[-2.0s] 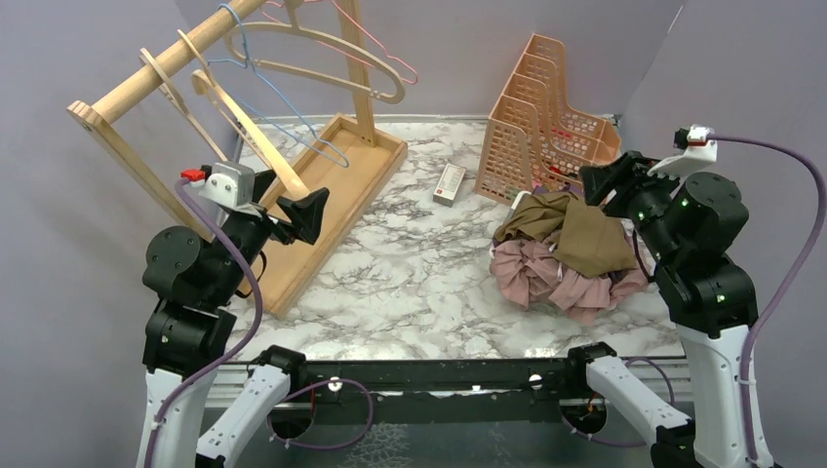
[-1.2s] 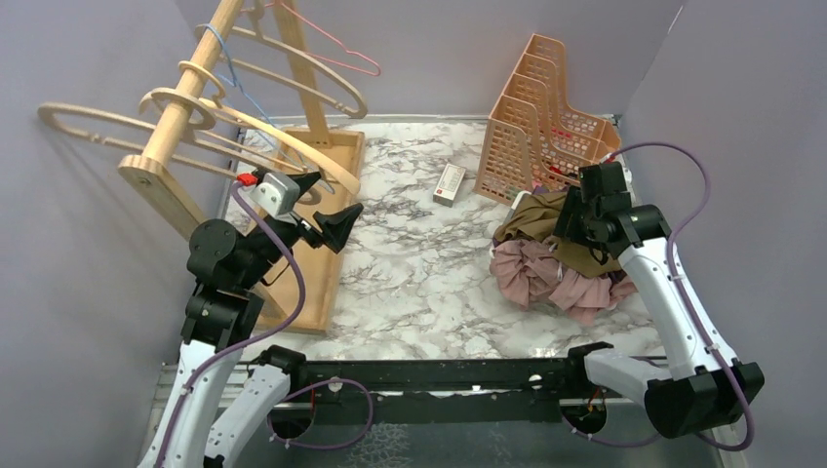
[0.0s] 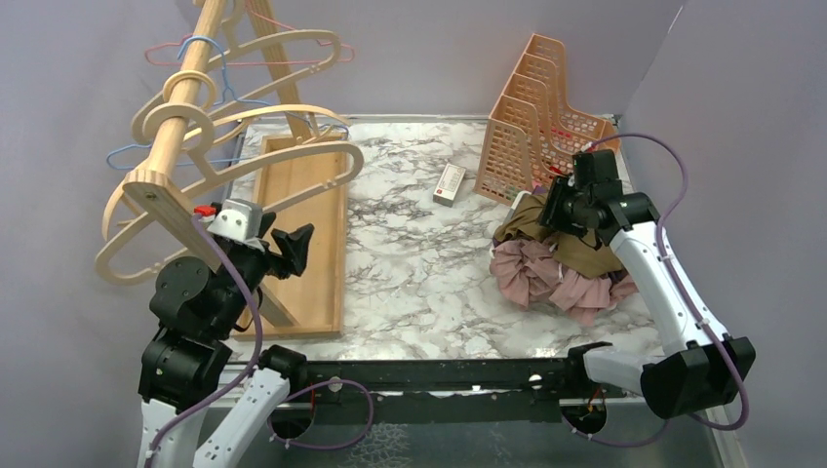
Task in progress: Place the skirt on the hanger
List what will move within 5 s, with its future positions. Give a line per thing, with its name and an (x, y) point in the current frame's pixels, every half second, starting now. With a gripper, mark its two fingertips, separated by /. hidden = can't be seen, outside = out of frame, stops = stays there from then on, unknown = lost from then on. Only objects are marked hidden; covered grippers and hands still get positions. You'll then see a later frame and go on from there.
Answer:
wooden clothes rack: (243, 168) (235, 171) (233, 172) (233, 172) (235, 172) (257, 168) (273, 165) (274, 165) (266, 163) (255, 155) (248, 153)
pink wire hanger: (249, 43) (269, 39) (260, 54) (269, 45) (262, 45) (316, 44) (371, 32) (331, 52) (369, 39) (339, 43) (340, 39)
robot's left gripper: (279, 213)/(312, 223) (238, 224)/(274, 223) (263, 243)/(298, 245) (285, 258)/(316, 265) (281, 272)/(304, 274) (277, 276)/(292, 276) (282, 270)/(301, 271) (307, 266)/(328, 273) (316, 267)/(336, 275) stops
robot's right gripper: (540, 221)/(556, 226) (442, 241)/(459, 240) (339, 257)/(365, 256) (323, 234)/(350, 235) (334, 226)/(350, 228) (353, 226)/(362, 230) (368, 230)/(394, 240) (374, 284)/(391, 284) (340, 279)/(358, 278) (333, 259)/(350, 257) (343, 228)/(358, 229)

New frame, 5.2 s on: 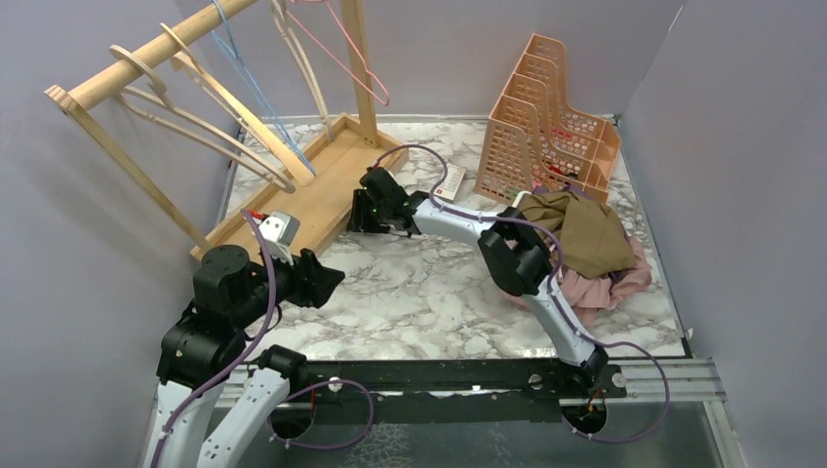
brown pleated skirt: (570, 231) (570, 231) (570, 231) (569, 228) (561, 197) (568, 130) (543, 117) (495, 168) (432, 244) (413, 256) (413, 255)
robot's left gripper: (324, 264)/(344, 272) (344, 261)/(362, 270) (369, 242)/(384, 253) (385, 241)/(397, 249) (381, 219)/(399, 226) (373, 209)/(396, 212) (363, 207)/(387, 208) (354, 213)/(381, 212) (345, 231)/(370, 227) (376, 271)/(393, 264) (391, 276)/(403, 268)
robot's right gripper: (349, 230)/(364, 231) (402, 209)/(425, 207) (538, 191)/(575, 202) (579, 220)/(588, 223) (633, 125)/(633, 125) (656, 15)/(656, 15) outside (516, 35)/(516, 35) (407, 238)/(407, 238) (397, 240)/(412, 241) (422, 238)/(437, 240)

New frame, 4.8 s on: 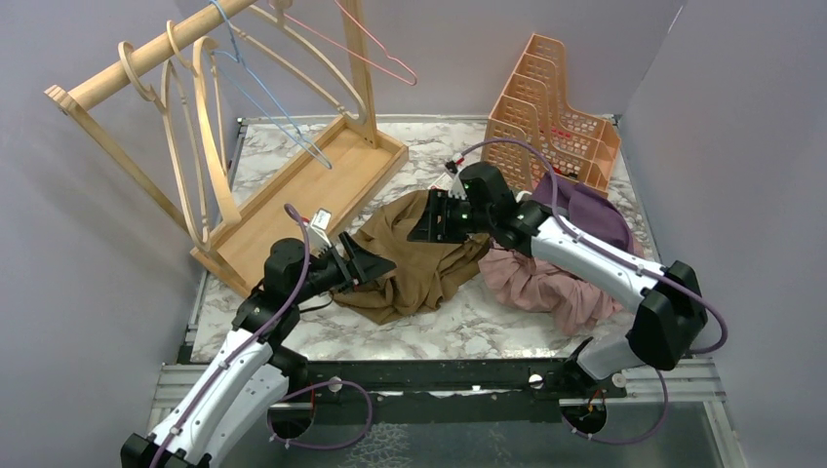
brown pleated skirt: (413, 256) (413, 255) (414, 254) (416, 252) (415, 252) (414, 252) (416, 254) (421, 256) (432, 255) (417, 273) (417, 273)
robot's left gripper: (382, 272)/(395, 264) (394, 292)/(405, 285) (383, 300)/(399, 293) (372, 281)/(383, 277) (374, 284)/(386, 280) (380, 273)/(380, 273) (377, 261)/(377, 261) (370, 259)/(370, 259) (360, 265)/(360, 265) (352, 302)/(359, 298) (372, 301)/(384, 300)
robot's right gripper: (409, 238)/(425, 239) (442, 247)/(458, 249) (468, 252)/(486, 254) (497, 258)/(515, 262) (463, 282)/(481, 280) (456, 248)/(473, 256) (465, 245)/(478, 254) (487, 225)/(487, 225) (495, 173)/(495, 173) (478, 248)/(478, 248) (468, 241)/(468, 241)

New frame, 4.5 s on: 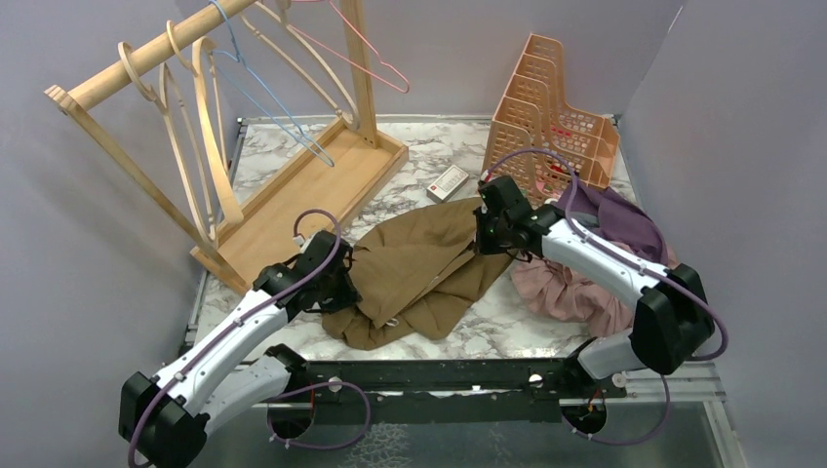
brown pleated skirt: (417, 273) (417, 273) (417, 273) (417, 273) (417, 273) (421, 264) (433, 237) (410, 251) (407, 277) (406, 284) (406, 284)
robot's left gripper: (352, 302)/(360, 298) (373, 301)/(385, 300) (385, 320)/(401, 323) (379, 311)/(400, 314) (381, 303)/(381, 303) (395, 249)/(395, 249) (373, 178)/(373, 178) (349, 185)/(349, 185) (369, 254)/(369, 254) (370, 278)/(370, 278) (359, 287)/(363, 286)
robot's right gripper: (478, 248)/(478, 248) (468, 241)/(468, 241) (468, 241)/(468, 241) (472, 243)/(472, 243) (475, 241)/(475, 241) (483, 217)/(483, 217) (517, 144)/(517, 144) (500, 163)/(500, 163) (480, 222)/(480, 222) (492, 263)/(492, 263) (483, 270)/(490, 271)

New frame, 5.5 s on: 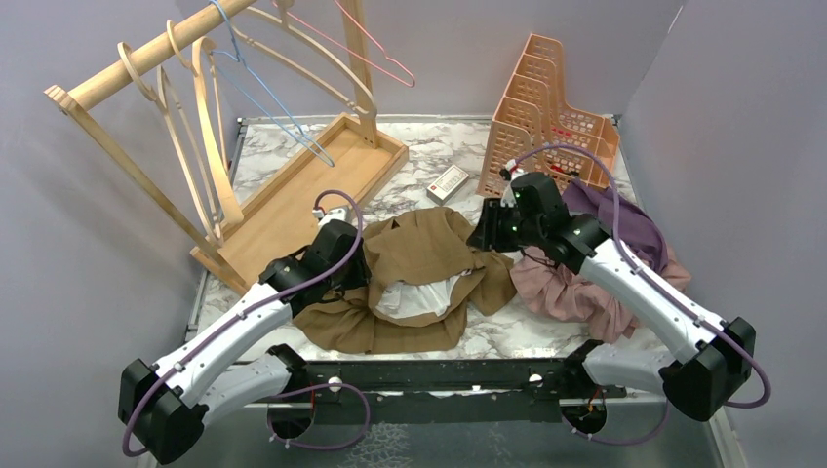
pink wire hanger: (342, 31) (342, 32) (342, 31) (342, 26) (344, 22) (363, 41) (415, 113) (427, 163) (440, 213) (447, 242) (447, 238)
robot's left gripper: (356, 275)/(368, 273) (350, 264)/(374, 262) (360, 252)/(388, 252) (356, 242)/(384, 244) (355, 238)/(383, 240) (354, 233)/(383, 234) (365, 191)/(402, 201) (355, 138)/(394, 168) (393, 181)/(411, 220) (408, 225)/(409, 227) (408, 227)/(408, 227)
robot's right gripper: (469, 242)/(482, 242) (432, 153)/(455, 149) (390, 82)/(417, 74) (389, 82)/(390, 81) (388, 72)/(388, 72) (412, 95)/(412, 94) (489, 179)/(489, 179) (540, 242)/(540, 242) (538, 279)/(538, 279) (533, 287)/(533, 287) (506, 264)/(519, 236)

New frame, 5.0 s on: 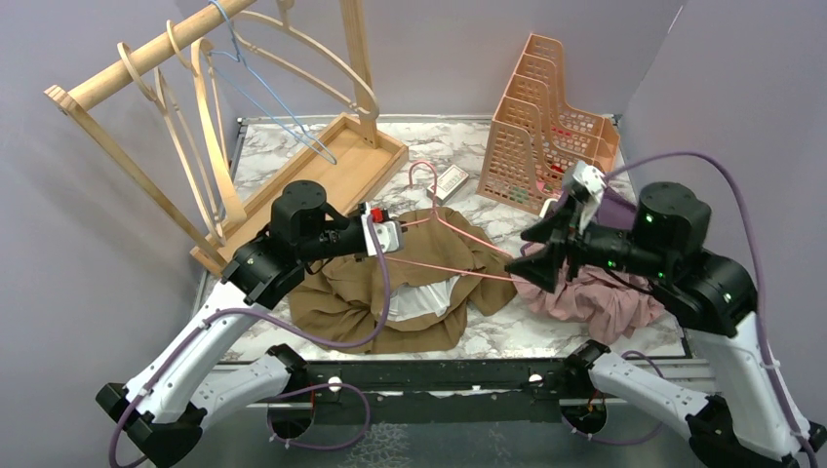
pink wire hanger: (447, 238) (452, 242) (452, 243) (464, 252) (484, 276) (477, 275) (461, 255) (457, 255) (474, 280) (488, 291) (504, 292)
robot's left gripper: (408, 227)/(408, 227) (412, 229)/(412, 229) (414, 231)/(414, 231) (395, 223)/(407, 248) (372, 267)/(393, 272) (365, 300)/(387, 300) (364, 292)/(369, 291) (361, 297)/(363, 296) (374, 285)/(381, 284) (401, 307)/(406, 308) (399, 302)/(408, 307)
robot's right gripper: (505, 262)/(518, 235) (444, 218)/(455, 202) (426, 220)/(429, 215) (442, 226)/(442, 226) (469, 276)/(469, 275) (457, 271)/(457, 271) (440, 248)/(440, 247) (434, 247)/(434, 247) (455, 275)/(455, 275) (466, 282)/(466, 282) (477, 286)/(477, 286)

